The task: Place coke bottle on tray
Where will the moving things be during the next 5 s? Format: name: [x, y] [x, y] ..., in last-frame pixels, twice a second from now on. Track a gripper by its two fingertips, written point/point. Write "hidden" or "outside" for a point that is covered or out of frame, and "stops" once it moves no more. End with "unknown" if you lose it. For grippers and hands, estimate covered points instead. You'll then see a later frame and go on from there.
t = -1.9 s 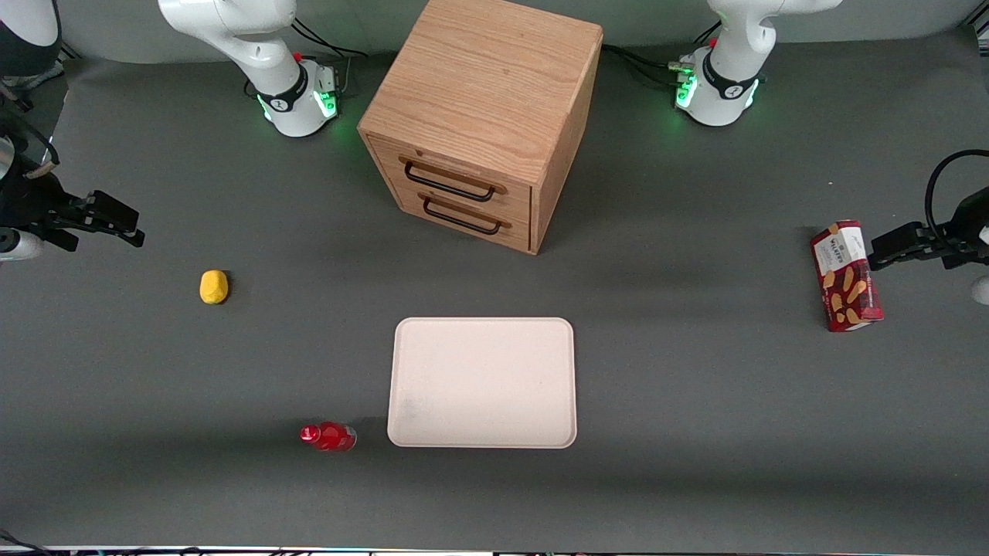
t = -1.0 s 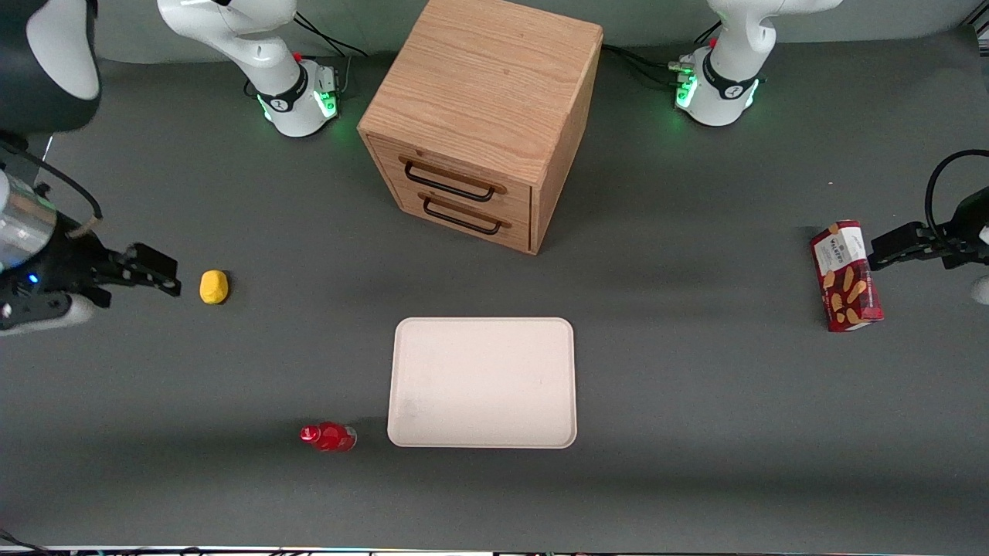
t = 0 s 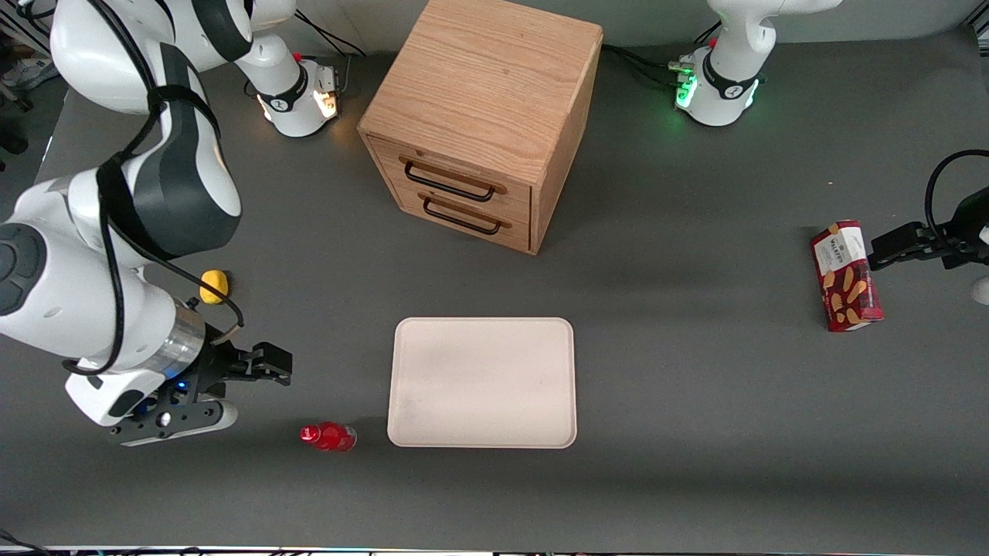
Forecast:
red coke bottle: [328, 437] [328, 437] [328, 437] [328, 437] [328, 437] [328, 437] [327, 438] [323, 434] [304, 416] [265, 371] [250, 333]
gripper: [226, 390]/[286, 379] [232, 405]/[291, 394] [254, 433]/[308, 425] [278, 439]/[327, 431] [288, 435]/[336, 427] [290, 435]/[335, 428] [301, 437]/[317, 434] [304, 436]/[320, 433] [279, 414]/[296, 411] [229, 366]/[249, 363] [201, 324]/[222, 321]

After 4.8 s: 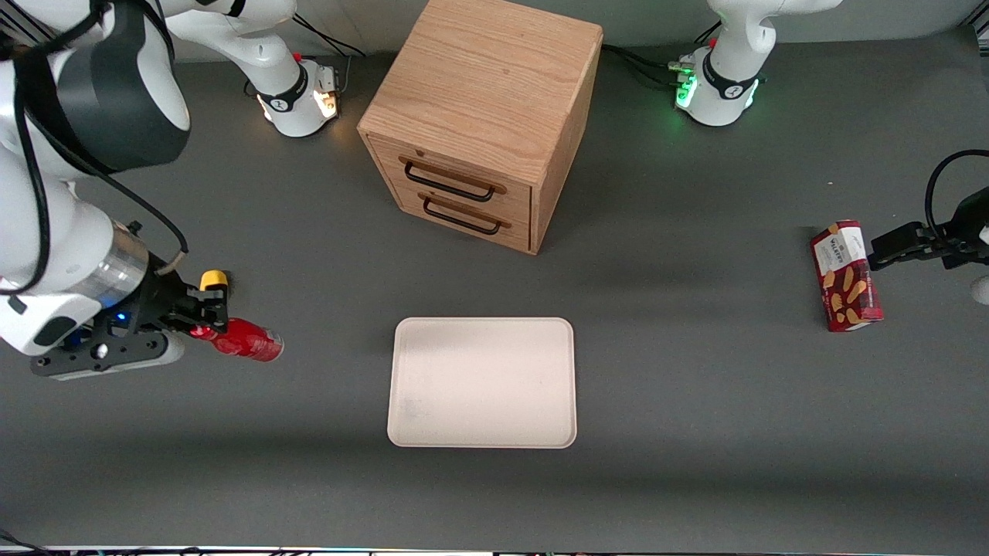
red coke bottle: [243, 338] [265, 328] [337, 317] [370, 348] [388, 378] [398, 394] [405, 394] stops
gripper: [203, 332]/[225, 329] [227, 318]/[248, 314] [307, 301]/[327, 300] [345, 329]/[364, 328] [366, 376]/[383, 376] [376, 386]/[393, 387] [385, 387]/[401, 388] [378, 387]/[409, 390] [367, 385]/[415, 390] [330, 328]/[385, 336] [268, 259]/[329, 267]

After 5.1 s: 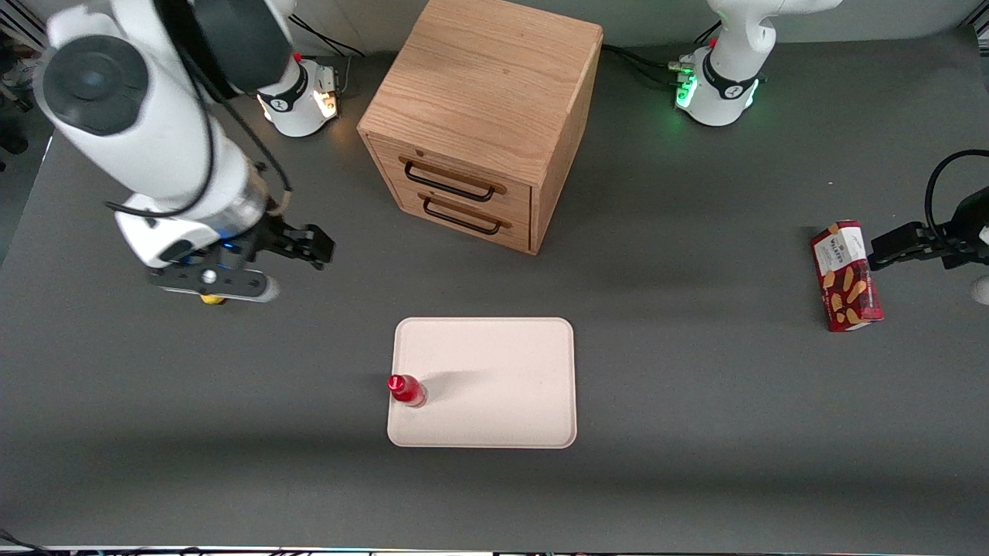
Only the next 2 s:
gripper: [253, 255]/[316, 262] [133, 235]/[197, 230] [97, 238]/[157, 230] [70, 245]/[130, 237] [75, 245]/[135, 240]

